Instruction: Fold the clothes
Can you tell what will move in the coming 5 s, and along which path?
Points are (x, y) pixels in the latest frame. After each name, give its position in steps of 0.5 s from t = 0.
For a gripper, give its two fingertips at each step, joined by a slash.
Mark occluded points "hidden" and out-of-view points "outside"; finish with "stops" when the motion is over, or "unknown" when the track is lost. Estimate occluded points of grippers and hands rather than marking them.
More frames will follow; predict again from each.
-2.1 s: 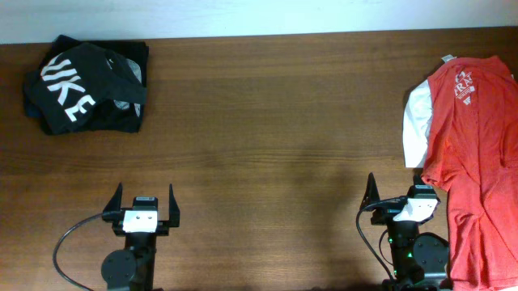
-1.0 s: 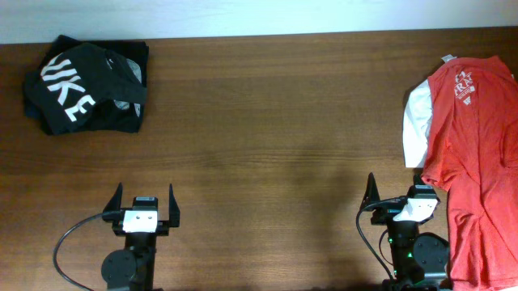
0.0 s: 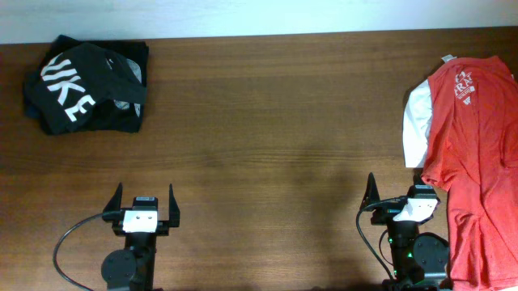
red T-shirt: (479, 168) (479, 168) (479, 168) (479, 168) (479, 168) (479, 168) (479, 168) (446, 154) (325, 171) (274, 183) (274, 183)
robot's left gripper: (122, 185)/(168, 186) (122, 185)/(168, 186) (122, 185)/(168, 186) (122, 185)/(168, 186) (121, 185)/(167, 186) (121, 185)/(167, 186) (121, 185)/(167, 186) (121, 185)/(167, 186) (121, 185)/(167, 186) (121, 185)/(167, 186) (174, 183)/(212, 206)
robot's right gripper: (372, 175)/(414, 176) (372, 175)/(414, 176) (344, 186)/(372, 172) (398, 71)/(448, 76) (442, 121)/(479, 131) (430, 148)/(453, 156) (437, 162)/(437, 162) (472, 70)/(472, 70) (216, 139)/(222, 134) (323, 106)/(369, 102) (370, 117)/(412, 135)

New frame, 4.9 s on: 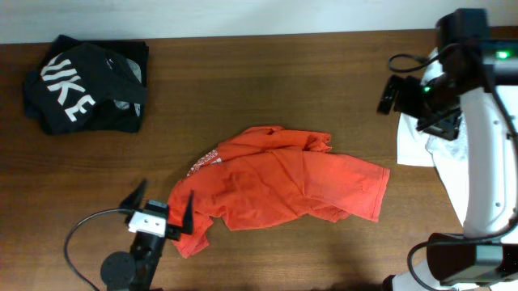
red T-shirt: (274, 183) (274, 183) (274, 183) (274, 183) (274, 183) (274, 183) (274, 183) (275, 178) (278, 171) (280, 163) (281, 163)
robot's left gripper: (141, 181)/(185, 190) (158, 172)/(202, 195) (156, 180)/(195, 181) (152, 240)/(192, 222) (169, 251)/(194, 237) (181, 244)/(181, 244) stops
robot's right gripper: (380, 110)/(423, 129) (368, 120)/(410, 137) (368, 120)/(410, 137) (368, 120)/(409, 137) (368, 120)/(409, 137) (368, 122)/(409, 139) (311, 137)/(337, 138) (318, 130)/(319, 130) (331, 72)/(372, 79) (325, 188)/(368, 197) (322, 216)/(339, 221)

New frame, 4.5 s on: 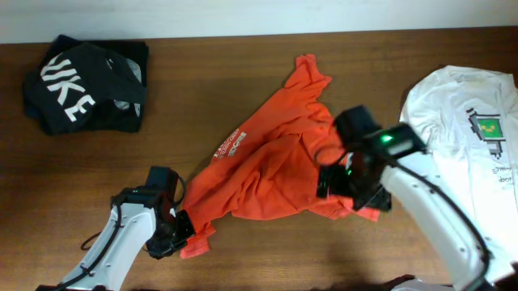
robot's left gripper: (181, 244)/(181, 244) (181, 244)/(181, 244) (183, 202)/(183, 202) (161, 173)/(161, 173) (170, 171)/(170, 171) stops
robot's right gripper: (325, 188)/(368, 197) (322, 216)/(339, 221) (360, 168)/(360, 169) (362, 129)/(367, 130) (339, 157)/(374, 159) (345, 153)/(345, 153) (359, 139)/(383, 147) (329, 165)/(351, 165) (332, 166)/(351, 165) (335, 163)/(350, 162) (332, 162)/(333, 162)

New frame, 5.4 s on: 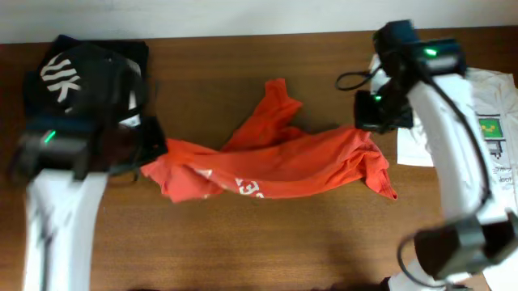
red T-shirt: (274, 155) (255, 152) (312, 87) (324, 129) (320, 16) (297, 76) (274, 136) (261, 170) (260, 165) stops
robot's left gripper: (157, 150)/(157, 150) (132, 56)/(132, 56) (132, 4)/(132, 4) (142, 92)/(142, 92) outside (142, 74)/(142, 74) (150, 183)/(150, 183) (163, 236)/(163, 236) (164, 218)/(164, 218) (160, 185)/(160, 185) (165, 169)/(168, 168)
robot's right gripper: (364, 130)/(364, 130) (406, 66)/(406, 66) (495, 52)/(496, 52) (465, 79)/(465, 79) outside (436, 82)/(436, 82) (424, 179)/(425, 179) (404, 219)/(404, 219) (406, 195)/(407, 195) (393, 209)/(393, 209) (394, 178)/(396, 179)

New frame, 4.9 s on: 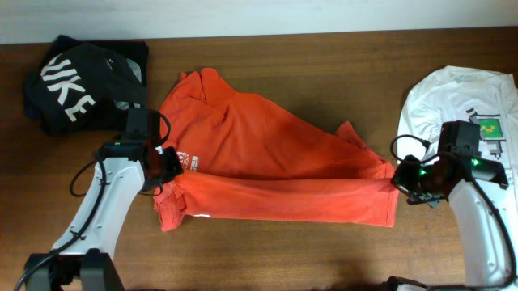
red T-shirt: (257, 163) (257, 163) (257, 163) (253, 166) (249, 168) stops
robot's left gripper: (166, 172)/(166, 172) (148, 186)/(171, 176) (178, 207)/(178, 207) (135, 225)/(135, 225) (154, 207)/(180, 195) (161, 199)/(178, 189) (160, 202)/(173, 193) (166, 182)/(166, 182) (143, 161)/(176, 144) (161, 186)/(161, 186) (151, 169)/(151, 169)
robot's right gripper: (396, 182)/(397, 183) (384, 168)/(419, 191) (369, 205)/(375, 209) (391, 200)/(392, 201) (383, 175)/(416, 198) stops

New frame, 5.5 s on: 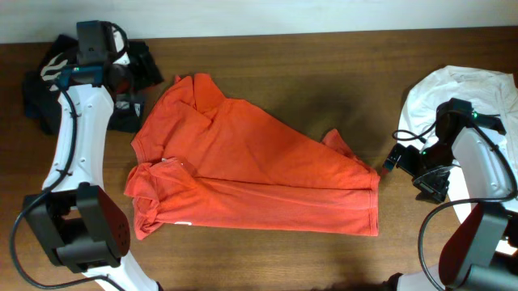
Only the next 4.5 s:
red T-shirt: (244, 170) (244, 170) (244, 170) (244, 170) (247, 168) (262, 160) (270, 154) (270, 157) (267, 168) (264, 179)
robot's left gripper: (130, 85)/(160, 71) (166, 132)/(192, 126) (121, 163)/(159, 152) (144, 208)/(180, 197) (145, 211)/(184, 199) (145, 209)/(185, 196) (169, 177)/(196, 172) (190, 178)/(190, 178) (190, 189)/(190, 189) (183, 233)/(183, 233)
robot's right gripper: (383, 174)/(416, 197) (384, 165)/(416, 188) (357, 115)/(390, 127) (325, 126)/(349, 128) (339, 134)/(339, 134) (398, 88)/(416, 92) (383, 102)/(422, 117) (366, 169)/(366, 169) (356, 194)/(356, 194) (366, 228)/(366, 228)

